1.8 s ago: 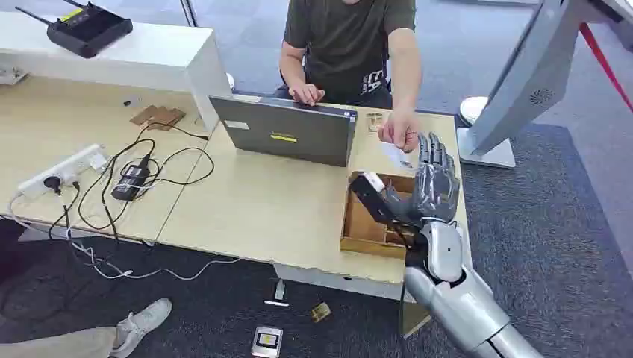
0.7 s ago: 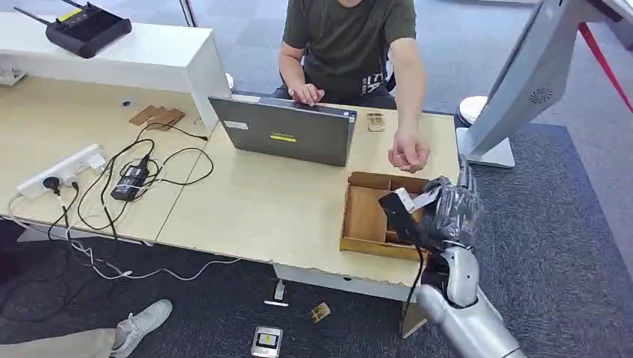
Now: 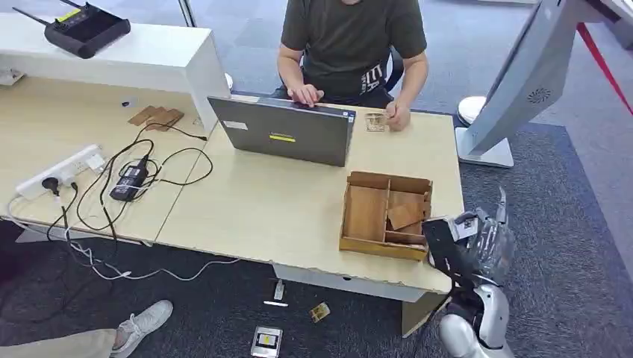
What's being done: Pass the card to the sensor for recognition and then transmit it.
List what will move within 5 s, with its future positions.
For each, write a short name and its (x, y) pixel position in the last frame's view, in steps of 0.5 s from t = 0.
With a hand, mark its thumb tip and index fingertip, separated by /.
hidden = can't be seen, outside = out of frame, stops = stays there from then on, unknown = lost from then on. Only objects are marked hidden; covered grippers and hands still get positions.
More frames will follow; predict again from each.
white card: (464, 227) (460, 248) (458, 257) (457, 259) (455, 251) (442, 212) (409, 179) (392, 171) (389, 154) (387, 136) (398, 128)
robot hand: (459, 222)/(471, 214) (451, 244)/(462, 236) (449, 254)/(460, 246) (454, 256)/(466, 247) (462, 244)/(474, 232) (444, 206)/(455, 193) (404, 179)/(409, 165) (388, 176)/(397, 156) (383, 175)/(402, 142) (378, 174)/(406, 129) (377, 213)/(404, 159)
human hand on the right: (387, 112)/(388, 123) (387, 112)/(388, 123) (387, 113)/(388, 124) (387, 113)/(388, 124) (388, 113)/(389, 124) (389, 113)/(389, 124) (389, 108)/(388, 121) (385, 104)/(386, 120) (383, 112)/(385, 127) (382, 120)/(383, 133) (392, 121)/(398, 131)

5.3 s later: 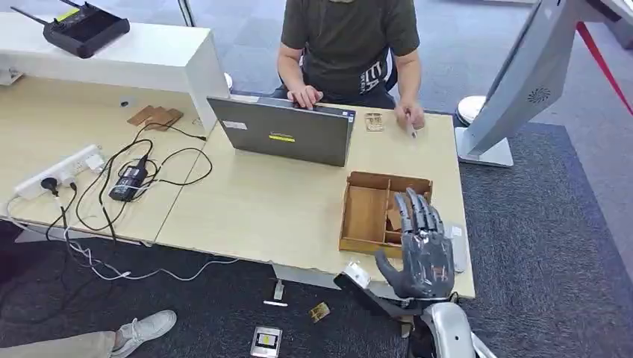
white card: (410, 126) (405, 127) (402, 126) (400, 126) stops
wooden organizer box: (387, 215) (387, 215) (387, 215) (387, 215) (387, 215) (387, 215) (387, 215) (387, 215) (384, 217) (371, 215) (368, 210)
small brown card: (404, 237) hidden hidden (404, 237) (404, 237) (404, 237) (404, 237) (404, 237) (397, 238) (387, 231) (388, 197)
robot hand: (379, 252)/(399, 195) (377, 275)/(388, 216) (386, 267)/(390, 211) (397, 271)/(405, 218) (392, 265)/(401, 213) (389, 265)/(398, 212) (392, 261)/(400, 216) (398, 253)/(405, 229) (394, 244)/(398, 231) (382, 235)/(385, 222) (388, 203)/(390, 187)
human hand on the right: (404, 119)/(412, 127) (398, 119)/(405, 124) (398, 118)/(405, 124) (398, 118)/(405, 124) stops

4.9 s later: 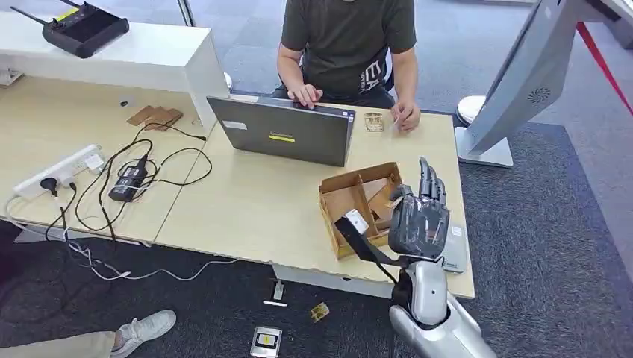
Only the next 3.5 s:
small brown card: (395, 202) (363, 180) (350, 181) (347, 185) (354, 172) (371, 137) (391, 121) (405, 119)
robot hand: (394, 208)/(396, 192) (367, 184)/(365, 169) (354, 185)/(353, 170) (350, 190)/(348, 176) (349, 193)/(353, 170) (347, 194)/(367, 149) (426, 228)/(451, 219) (505, 262)/(529, 297)
human hand on the right: (395, 118)/(400, 125) (401, 112)/(401, 125) (391, 110)/(393, 131) (363, 130)/(360, 151) (355, 138)/(351, 166) (369, 124)/(369, 141) (388, 116)/(391, 127) (402, 114)/(405, 123)

